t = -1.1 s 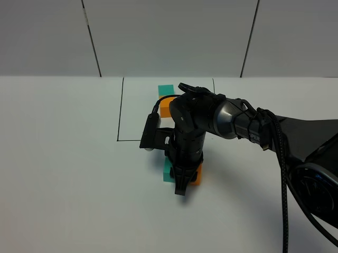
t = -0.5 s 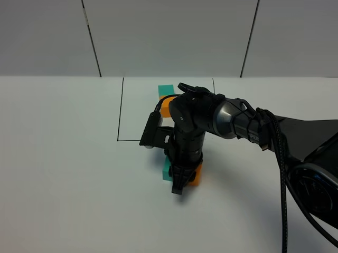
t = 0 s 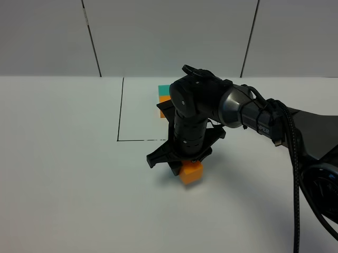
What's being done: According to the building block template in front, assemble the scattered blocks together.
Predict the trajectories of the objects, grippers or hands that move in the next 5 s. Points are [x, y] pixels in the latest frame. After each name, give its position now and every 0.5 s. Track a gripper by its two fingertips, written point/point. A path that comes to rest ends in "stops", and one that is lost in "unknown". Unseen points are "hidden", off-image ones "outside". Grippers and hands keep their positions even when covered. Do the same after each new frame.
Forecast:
orange cube: [191, 171] [177, 171] [179, 173] [179, 176] [179, 180] stops
black gripper: [176, 174]/[195, 163] [163, 172]/[188, 169] [167, 173]/[190, 172] [168, 176]/[190, 176] [167, 181]/[190, 180] [160, 182]/[200, 181] [169, 152]/[214, 156] [182, 122]/[232, 131] [284, 84]/[337, 98] outside outside

